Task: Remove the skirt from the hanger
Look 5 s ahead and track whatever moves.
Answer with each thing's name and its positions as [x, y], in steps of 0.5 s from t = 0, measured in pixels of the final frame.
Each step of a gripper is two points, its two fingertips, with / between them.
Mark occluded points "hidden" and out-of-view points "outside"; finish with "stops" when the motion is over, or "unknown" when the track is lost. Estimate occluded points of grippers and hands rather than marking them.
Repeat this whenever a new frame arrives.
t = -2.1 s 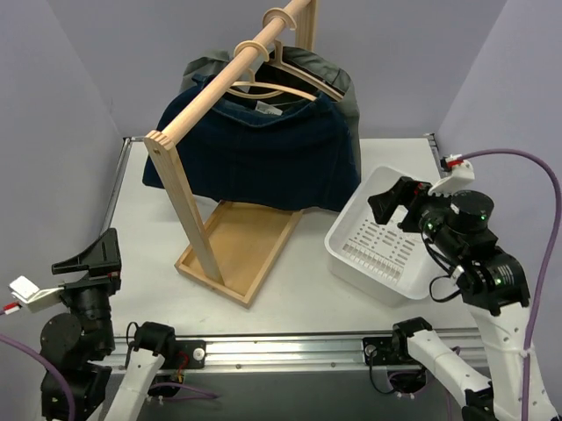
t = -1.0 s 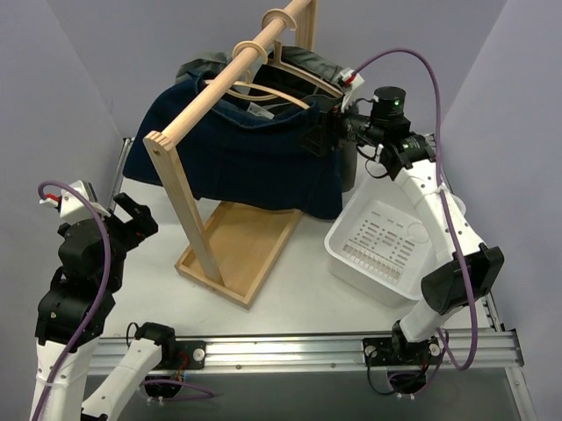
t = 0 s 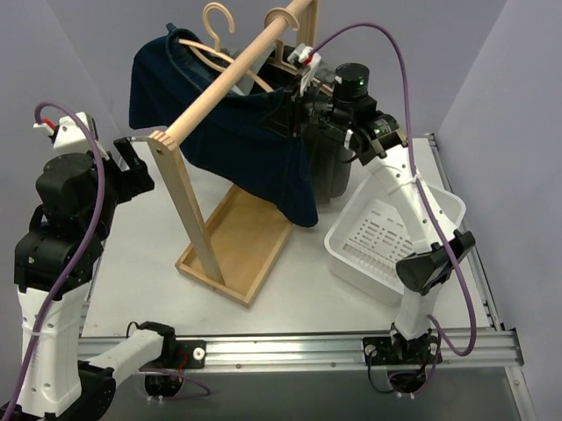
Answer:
dark blue denim skirt: [228, 128] [224, 184] [217, 207] [198, 210] [198, 212] [195, 212] [192, 214] [190, 217] [195, 214] [203, 211] [202, 215]
arched beige hanger: [221, 66] [205, 121] [196, 159] [187, 164] [185, 165] [177, 167] [172, 163] [163, 160] [168, 158] [185, 147] [195, 131]
robot's left gripper: [105, 173]/[145, 162] [82, 149]/[126, 139] [119, 131]/[154, 124] [121, 142]/[152, 132] [126, 139]/[157, 130] [144, 134]/[164, 127] [152, 126]/[155, 125] [143, 118]/[146, 117] [141, 122]/[143, 121] [144, 121]/[146, 120] [140, 101]/[141, 99]
robot's right gripper: [257, 119]/[260, 116] [242, 161]/[244, 158] [236, 194]/[238, 191] [233, 196]/[234, 193] [229, 196]/[230, 193] [220, 201]/[222, 198] [218, 208]/[229, 191] [243, 224]/[256, 210] [264, 212]/[264, 212] [310, 207]/[310, 207] [289, 222]/[289, 222]

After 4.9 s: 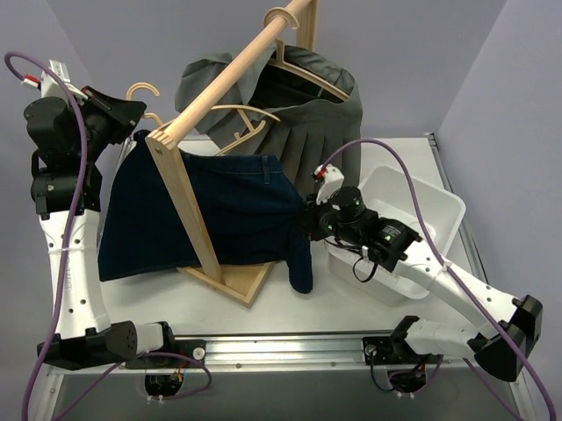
dark blue denim skirt: [202, 213] [213, 220] [247, 206] [310, 176] [388, 157] [399, 143] [415, 160] [415, 171] [434, 190] [397, 203] [394, 214]
arched beige hanger: [195, 132] [187, 128] [152, 145] [156, 171] [168, 180] [173, 182] [176, 186] [179, 188] [181, 188] [182, 184] [186, 184]
robot's left gripper: [140, 104]/[142, 102] [145, 84]/[146, 82] [108, 82]/[110, 81] [136, 126]/[137, 125] [157, 132]/[158, 131] [169, 133]/[170, 133] [173, 137]/[174, 137] [180, 140]/[181, 139] [184, 140]/[185, 139] [186, 137]/[187, 136] [191, 135]/[192, 134]
robot's right gripper: [296, 221]/[296, 221] [239, 229]/[239, 229] [285, 184]/[285, 184] [355, 111]/[355, 111] [429, 74]/[429, 74] [466, 60]/[466, 60] [491, 70]/[491, 70] [500, 80]/[500, 80] [521, 99]/[521, 99] [436, 143]/[436, 143] [436, 193]/[436, 193]

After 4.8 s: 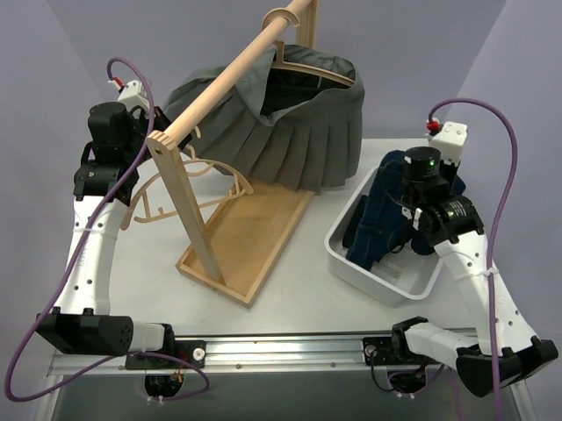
dark blue denim skirt: [397, 209] [390, 222] stops
arched beige hanger: [182, 183] [192, 184] [201, 189] [211, 188] [217, 187] [230, 175] [223, 159] [208, 148] [198, 145] stops
robot's left gripper: [189, 134]/[190, 134] [195, 136]/[196, 136] [203, 140]/[204, 140] [215, 139]/[216, 139] [220, 139]/[221, 139] [207, 143]/[214, 136] [130, 155]/[160, 143] [108, 159]/[145, 146] stops
robot's right gripper: [441, 173]/[441, 173] [401, 192]/[435, 204] [338, 187]/[365, 183] [292, 200]/[307, 190] [282, 219]/[289, 208] [279, 214]/[281, 212] [277, 193]/[279, 190] [262, 188]/[264, 184] [256, 179]/[258, 176] [253, 183]/[255, 179] [254, 184]/[256, 180]

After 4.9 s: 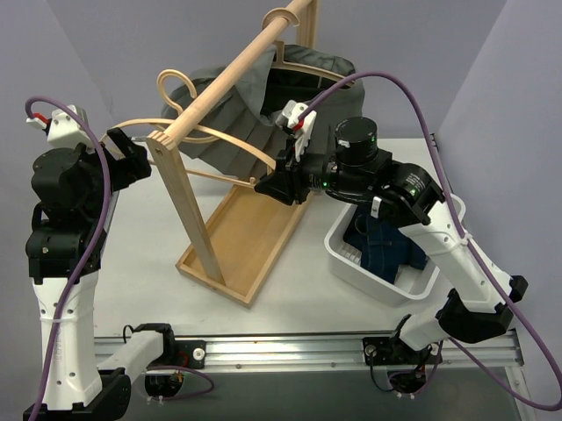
arched beige hanger: [195, 143] [209, 161] [213, 170] [215, 168] [218, 163] [219, 162] [227, 170] [224, 183] [224, 188] [227, 183] [227, 177]
beige hanger with rounded ends: [281, 71] [281, 71] [282, 72] [283, 73] [283, 73] [283, 73] [283, 73] [283, 73] [281, 72] [275, 71] [266, 66]
robot's left gripper: [106, 159]/[144, 147] [109, 159]/[147, 148] [115, 156]/[153, 147] [104, 144]/[143, 134] [88, 132]/[130, 121] [103, 130]/[142, 119] [103, 124]/[143, 114] [110, 120]/[146, 109] [111, 120]/[146, 109] [123, 125]/[155, 113] [123, 128]/[154, 114]
robot's right gripper: [254, 183]/[256, 180] [258, 204]/[260, 201] [270, 218]/[273, 214] [271, 233]/[291, 211] [293, 191]/[326, 179] [329, 185]/[365, 180] [352, 139]/[387, 140] [339, 111]/[370, 99] [332, 109]/[354, 95] [323, 117]/[334, 108] [318, 105]/[319, 105]

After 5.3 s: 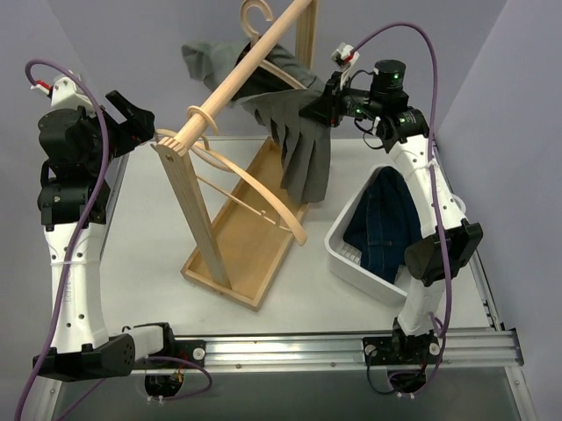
grey pleated skirt: [266, 110] [221, 149] [221, 210] [211, 204] [206, 204] [204, 206] [203, 210] [201, 210] [201, 211] [202, 212] [212, 212]
arched beige hanger: [227, 174] [224, 170] [224, 167] [219, 166] [219, 163] [220, 164] [223, 165] [223, 168] [219, 167] [217, 167] [216, 163]
beige hanger with rounded ends: [259, 61] [204, 95] [204, 154] [193, 151] [189, 154] [189, 155] [190, 158] [191, 157] [191, 157] [194, 156] [202, 154]
robot's left gripper: [120, 126]/[151, 112] [128, 116]/[158, 106] [130, 106]/[159, 99] [139, 119]/[166, 113] [145, 117]/[168, 111] [157, 112]/[162, 111] [159, 118]/[163, 117] [158, 117]/[162, 116] [158, 116]/[162, 115] [154, 114]/[158, 113] [158, 109]/[161, 107]
robot's right gripper: [298, 110]/[299, 110] [260, 123]/[260, 123] [244, 183]/[245, 183] [240, 174]/[240, 173] [239, 179]/[239, 179] [233, 183]/[233, 183] [238, 185]/[246, 174] [265, 204]/[279, 194] [267, 199]/[267, 198] [278, 210]/[278, 210] [287, 211]/[287, 211]

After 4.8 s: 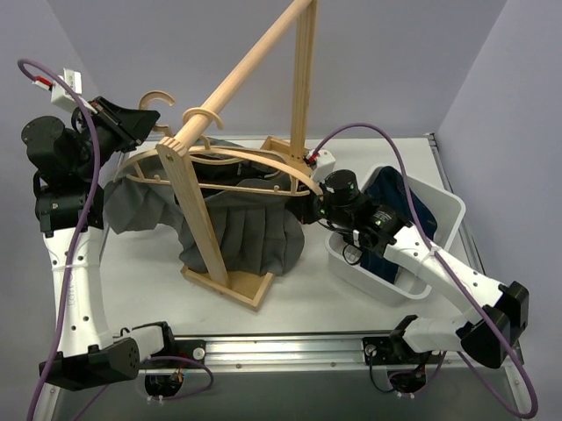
grey pleated skirt: [211, 210] [213, 215] [210, 215] [209, 215] [202, 219] [201, 222] [206, 225] [230, 201] [262, 187] [306, 178] [346, 176]
beige hanger with rounded ends: [198, 155] [206, 153] [206, 152] [206, 152] [209, 153] [211, 153] [209, 154] [197, 160] [190, 163] stops
robot's left gripper: [152, 112]/[156, 111] [161, 108]/[163, 106] [161, 106]/[164, 104] [162, 104]/[164, 102] [162, 104]/[165, 102] [164, 103]/[166, 101] [164, 101]/[165, 99] [152, 105]/[155, 103] [152, 110]/[155, 108] [152, 111]/[156, 110] [159, 113]/[162, 112]
robot's right gripper: [288, 203]/[288, 203] [279, 213]/[279, 213] [268, 210]/[268, 210] [259, 199]/[259, 199] [227, 205]/[227, 205] [206, 199]/[206, 199] [222, 190]/[222, 190] [263, 160]/[263, 160] [296, 141]/[296, 141] [336, 122]/[336, 122] [377, 111]/[377, 111]

